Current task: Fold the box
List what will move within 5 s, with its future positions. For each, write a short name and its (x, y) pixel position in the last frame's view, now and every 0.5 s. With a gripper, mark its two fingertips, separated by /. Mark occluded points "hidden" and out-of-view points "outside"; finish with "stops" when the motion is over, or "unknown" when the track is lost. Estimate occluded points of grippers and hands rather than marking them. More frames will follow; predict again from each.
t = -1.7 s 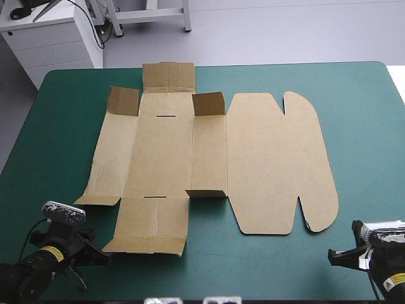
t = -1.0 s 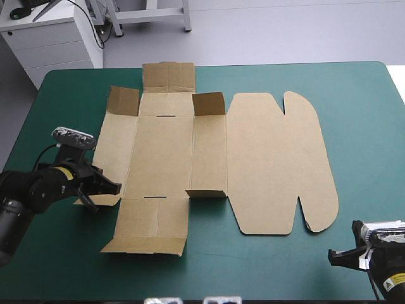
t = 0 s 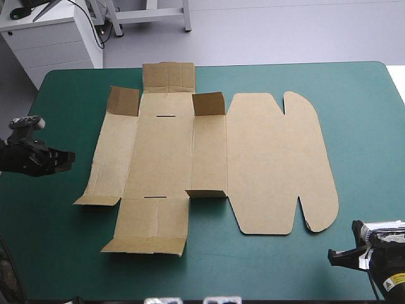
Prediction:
left gripper: (72, 164)/(70, 168) (81, 167)/(77, 172) (90, 169)/(84, 176) (101, 170)/(93, 178) (106, 170)/(102, 174) (108, 168)/(107, 170) (102, 160)/(91, 168) (82, 154)/(63, 167) (87, 158)/(68, 169) (105, 164)/(88, 174) (112, 167)/(102, 173)

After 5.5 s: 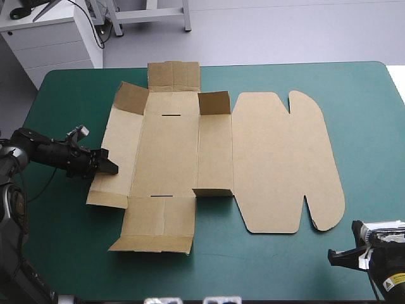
brown cardboard box: (217, 158) (217, 158) (217, 158) (218, 158) (221, 155) (233, 153) (243, 181) (229, 198) (230, 204) (224, 203) (218, 203)
left gripper: (118, 169)/(116, 172) (118, 168)/(116, 171) (119, 168)/(117, 171) (128, 168)/(126, 171) (131, 160)/(129, 163) (150, 128)/(148, 131) (181, 112)/(180, 115) (191, 113)/(191, 117) (193, 121)/(193, 124) (186, 122)/(186, 126) (178, 122)/(178, 126)
right gripper: (356, 244)/(361, 243) (356, 244)/(361, 243) (356, 244)/(361, 243) (356, 244)/(361, 243) (356, 244)/(361, 243) (356, 244)/(361, 243) (356, 244)/(361, 243) (356, 244)/(361, 243) (354, 230)/(359, 229) (349, 183)/(354, 181) (342, 132)/(346, 131)

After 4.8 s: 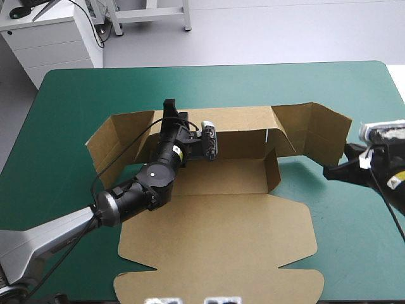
brown cardboard box: (218, 202) (217, 204) (217, 205) (217, 205) (215, 206) (211, 208) (207, 210) (203, 210) (199, 210) stops
left gripper: (178, 120)/(178, 124) (178, 125)/(178, 128) stops
right gripper: (346, 147)/(351, 146) (337, 115)/(341, 114) (324, 87)/(328, 87) (304, 99)/(309, 99) (291, 123)/(295, 123) (289, 133)/(293, 132) (286, 144)/(290, 142) (277, 156)/(281, 157) (266, 170)/(269, 173) (261, 178)/(268, 176) (256, 175)/(271, 168)

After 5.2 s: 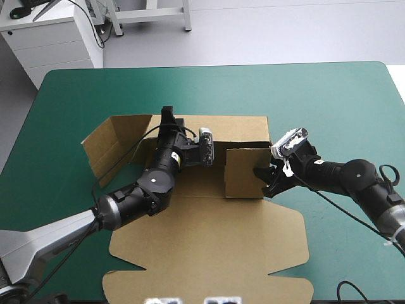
brown cardboard box: (198, 210) (203, 209) (206, 208) (211, 208) (217, 208) (216, 208) (216, 208) (216, 209) (230, 211) (237, 198) (232, 182)
left gripper: (176, 127)/(176, 130) (175, 126)/(175, 130) (174, 125)/(174, 130) (184, 127)/(183, 142) (205, 136)/(202, 164) (182, 134)/(188, 160) (111, 108)/(140, 130) (53, 132)/(86, 143) (53, 152)/(87, 161) stops
right gripper: (254, 170)/(273, 161) (256, 159)/(273, 154) (259, 152)/(271, 149) (262, 150)/(268, 148) (263, 149)/(269, 147) (263, 149)/(269, 147) (263, 149)/(269, 147) (263, 149)/(269, 147) (279, 151)/(284, 149) (282, 135)/(288, 133) (273, 121)/(280, 121)

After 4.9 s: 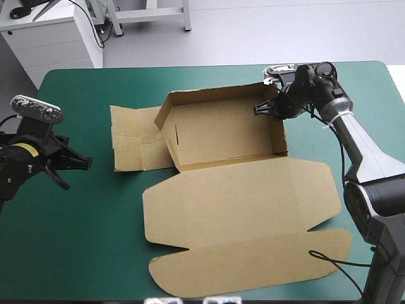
brown cardboard box: (234, 185) (228, 172) (228, 172) (228, 172) (236, 184) (243, 164) (274, 172) (275, 177) (277, 178) (279, 178) (281, 177)
left gripper: (53, 152)/(87, 161) (53, 152)/(87, 161) (53, 152)/(87, 161) (53, 152)/(87, 161) (59, 153)/(85, 160) (75, 153)/(79, 155) (76, 153)/(80, 155) (84, 155)/(87, 157) (107, 160)/(110, 163) (141, 164)/(142, 168) (162, 161)/(163, 165)
right gripper: (274, 120)/(280, 120) (270, 125)/(282, 124) (273, 123)/(291, 121) (268, 135)/(282, 134) (275, 134)/(281, 133) (296, 109)/(302, 108) (339, 115)/(344, 114) (356, 126)/(362, 124) (361, 127)/(368, 126) stops

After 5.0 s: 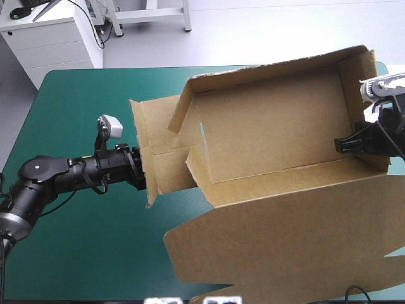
brown cardboard box: (282, 177) (278, 170) (275, 167) (271, 166) (267, 163) (266, 154) (257, 149) (241, 150) (237, 151) (233, 159) (230, 195)
left gripper: (161, 163)/(162, 167) (173, 144)/(174, 148) (180, 132)/(180, 142) (176, 126)/(177, 137) (178, 121)/(181, 134) (187, 112)/(193, 124) (182, 109)/(193, 110) (168, 113)/(182, 107) (166, 113)/(176, 112) (163, 113)/(170, 114) (170, 135)/(174, 136)
right gripper: (361, 127)/(368, 126) (354, 119)/(360, 118) (347, 115)/(353, 114) (345, 113)/(351, 112) (341, 110)/(347, 109) (336, 104)/(342, 103) (321, 100)/(327, 99) (301, 101)/(307, 100) (295, 103)/(302, 102) (292, 109)/(299, 108) (278, 143)/(284, 142)

